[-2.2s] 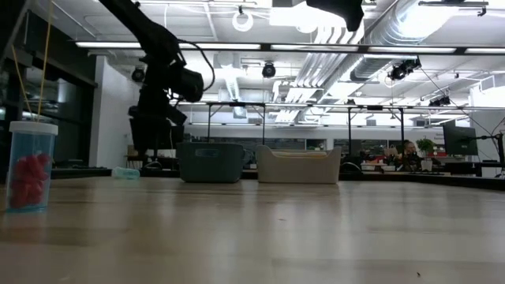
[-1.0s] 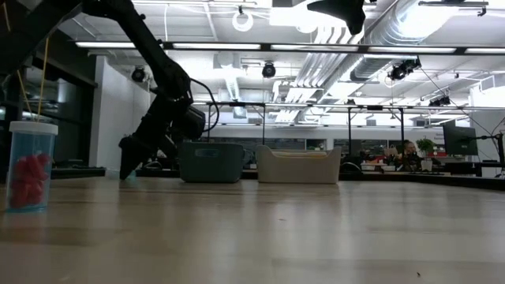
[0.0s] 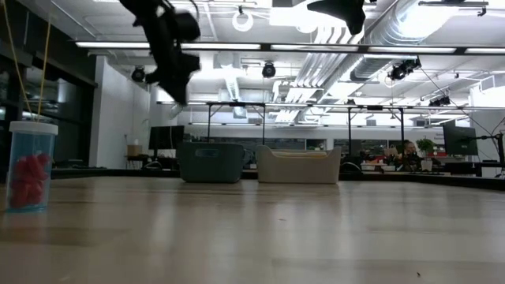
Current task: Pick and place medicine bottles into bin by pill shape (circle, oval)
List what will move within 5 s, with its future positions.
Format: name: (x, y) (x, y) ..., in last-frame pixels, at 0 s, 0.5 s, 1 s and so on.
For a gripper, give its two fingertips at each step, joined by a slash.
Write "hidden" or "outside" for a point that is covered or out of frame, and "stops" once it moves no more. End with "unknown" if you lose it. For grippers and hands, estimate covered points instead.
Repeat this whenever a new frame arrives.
blue pill bottle with pale pills: (176, 110) (229, 72) (251, 41) (259, 4) hidden hidden hidden hidden hidden (290, 2) (249, 55)
robot's left gripper: (179, 103)/(183, 103) (230, 75)/(235, 70) (253, 44)/(255, 34) outside outside outside outside outside (259, 11)/outside outside outside
robot's right gripper: outside/(307, 7) outside/(307, 8) (285, 13)/(286, 24) outside outside outside outside outside outside outside (251, 44)/(255, 49)

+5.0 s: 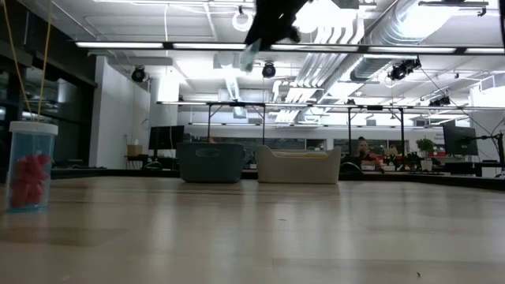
blue pill bottle with pale pills: (249, 55) (235, 130) (234, 149) hidden hidden hidden hidden hidden hidden hidden hidden
robot's left gripper: outside outside outside outside outside outside outside outside (174, 59)/(157, 36) (104, 126)/(68, 116) (78, 155)/(33, 155)
robot's right gripper: (251, 44)/(255, 49) (232, 117)/(237, 119) (228, 142)/(234, 143) (227, 142)/(237, 145) (243, 116)/(251, 119) (306, 45)/(309, 55) outside outside outside outside outside

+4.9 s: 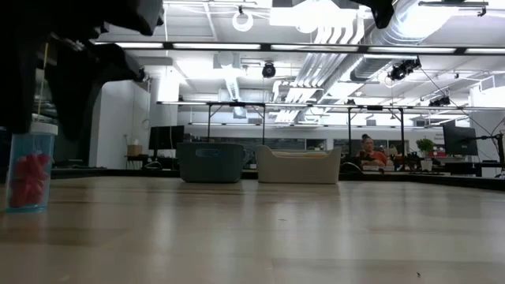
blue pill bottle with red pills: (31, 166) (35, 167) (112, 114) (206, 47) (256, 77) (269, 88) (260, 28) (263, 70) (264, 109) (263, 140) (263, 148)
robot's left gripper: (84, 151)/(41, 150) (74, 160)/(36, 161) (84, 140)/(68, 139) (202, 42)/(204, 37) (252, 71)/(255, 69) (264, 83)/(267, 80) (254, 28)/(258, 21) (254, 44)/(259, 39) (258, 111)/(263, 111) (258, 132)/(263, 133) (258, 132)/(265, 133)
robot's right gripper: outside outside outside outside outside/(338, 3) outside/(337, 11) (315, 3)/(316, 17) (311, 3)/(312, 16) outside/(311, 11) stops

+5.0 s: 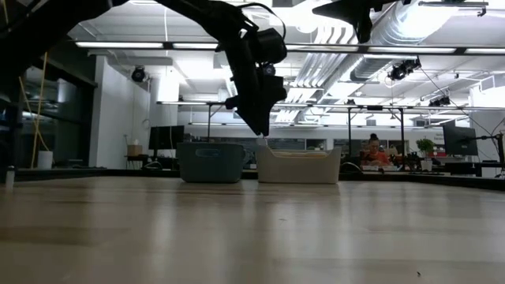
robot's left gripper: (258, 132)/(265, 133) (254, 101)/(262, 99) outside (205, 21)/outside (157, 26)/outside (57, 51)/outside outside (3, 135)/outside outside outside (55, 108)/(30, 99)
robot's right gripper: outside/(311, 12) outside/(311, 12) outside/(312, 13) outside/(312, 15) (311, 1)/(312, 16) (312, 7)/(313, 21) (313, 8)/(314, 23) (313, 9)/(314, 23) (314, 15)/(316, 29) stops

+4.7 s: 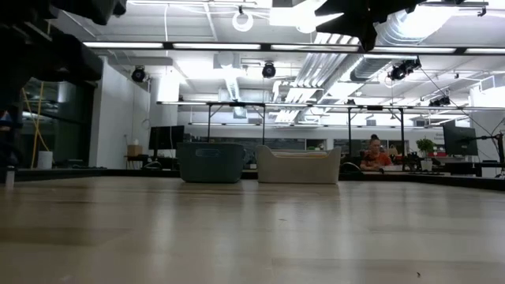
translucent pill bottle with pale pills: hidden (183, 54) (217, 76) (208, 148) hidden hidden hidden hidden hidden hidden hidden
robot's left gripper: outside (150, 64)/(142, 55) (213, 67)/(217, 67) (205, 145)/(210, 144) (210, 151)/(214, 152) (212, 151)/(220, 152) (235, 89)/(245, 83) outside outside outside (142, 8)/(142, 8)
robot's right gripper: (314, 17)/(316, 30) (314, 17)/(316, 30) (313, 20)/(317, 32) (313, 19)/(317, 33) (313, 19)/(317, 33) (313, 20)/(317, 33) (313, 19)/(317, 33) outside/(311, 11) outside/(311, 9) stops

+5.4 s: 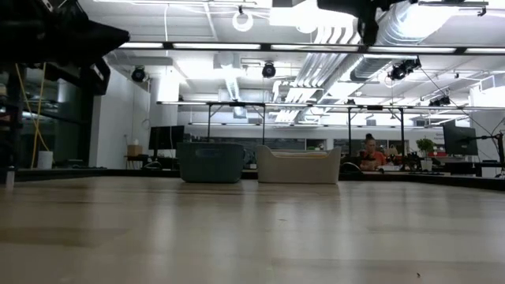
robot's left gripper: (131, 38)/(131, 38) (130, 41)/(130, 41) (130, 41)/(130, 41) (130, 45)/(130, 45) (124, 66)/(124, 66) (110, 49)/(110, 49) stops
robot's right gripper: (316, 3)/(316, 5) (368, 16)/(368, 16) (406, 28)/(406, 28) (403, 69)/(403, 69) stops

